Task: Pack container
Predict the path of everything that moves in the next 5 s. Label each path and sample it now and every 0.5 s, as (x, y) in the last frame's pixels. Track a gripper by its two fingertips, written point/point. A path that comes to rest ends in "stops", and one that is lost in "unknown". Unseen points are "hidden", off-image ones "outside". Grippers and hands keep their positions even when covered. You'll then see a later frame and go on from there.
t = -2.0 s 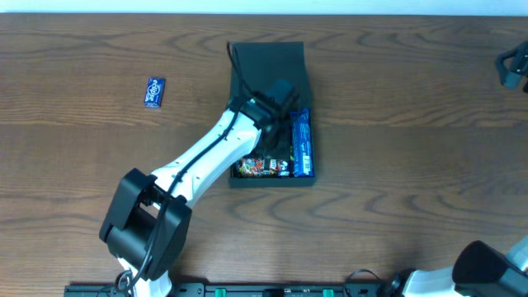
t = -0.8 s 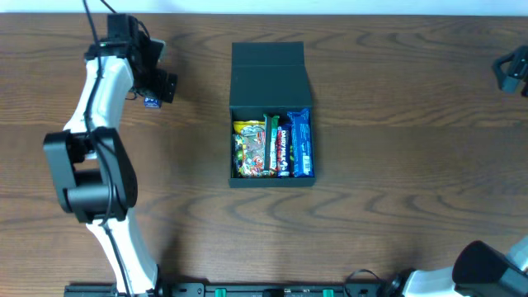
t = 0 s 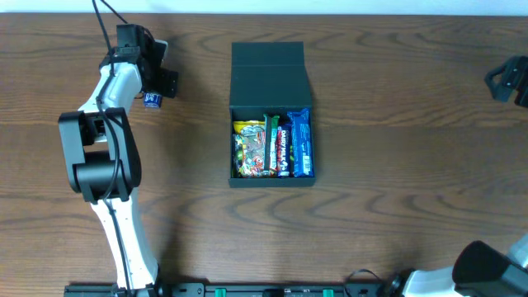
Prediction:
blue Eclipse gum pack: (154, 92) (153, 93) (152, 93) (159, 86) (205, 92) (261, 140) (255, 159) stops
robot's left gripper: (143, 76)/(173, 83) (144, 82)/(165, 85) (150, 83)/(161, 84) (149, 76)/(160, 74) (207, 81)/(220, 81) (256, 138)/(268, 140) (254, 145)/(266, 147) (246, 136)/(270, 139) (253, 101)/(270, 103) (207, 67)/(207, 67) (224, 88)/(225, 87)
robot's right gripper: (488, 75)/outside (488, 76)/outside (488, 76)/outside (489, 74)/outside (492, 70)/outside (492, 69)/outside (493, 68)/outside (492, 69)/outside (484, 63)/(526, 78) (387, 71)/(387, 71) (325, 79)/(325, 79)

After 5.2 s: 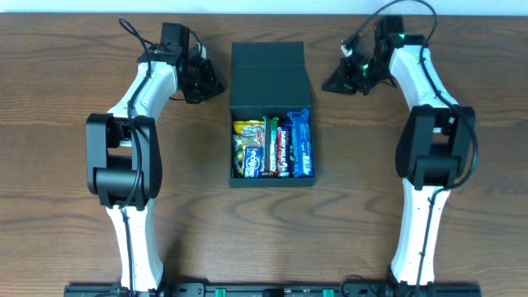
dark green box with hinged lid: (271, 115) (272, 114) (272, 113) (272, 103) (274, 95) (275, 109) (272, 151) (272, 147) stops
robot's left gripper: (225, 85)/(226, 84) (230, 88)/(230, 88) (236, 88)/(236, 87) (238, 75)/(238, 75) (246, 51)/(247, 51) (241, 50)/(242, 50) (235, 69)/(236, 69) (218, 69)/(219, 69) (167, 48)/(167, 48) (118, 102)/(119, 102) (124, 188)/(141, 191)
robot's right gripper: (324, 87)/(324, 87) (313, 92)/(313, 92) (302, 91)/(302, 91) (303, 81)/(303, 81) (309, 61)/(309, 61) (316, 75)/(316, 75) (327, 86)/(327, 86) (340, 77)/(340, 77) (388, 34)/(388, 34) (430, 77)/(430, 77) (404, 199)/(423, 188)

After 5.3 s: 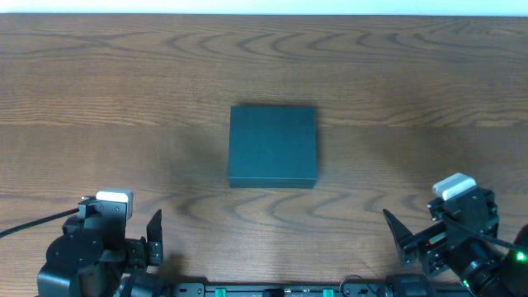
robot's left gripper: (107, 198)/(160, 205) (108, 207)/(160, 213) (88, 201)/(141, 195) (109, 189)/(153, 181) (118, 184)/(160, 177) stops
robot's right gripper: (385, 211)/(440, 183) (385, 216)/(438, 188) (384, 217)/(438, 189) (384, 217)/(437, 189) (384, 217)/(437, 189) (384, 217)/(437, 189) (384, 217)/(437, 189) (373, 204)/(422, 178) (351, 215)/(391, 193) (347, 218)/(385, 199) (347, 218)/(385, 199)

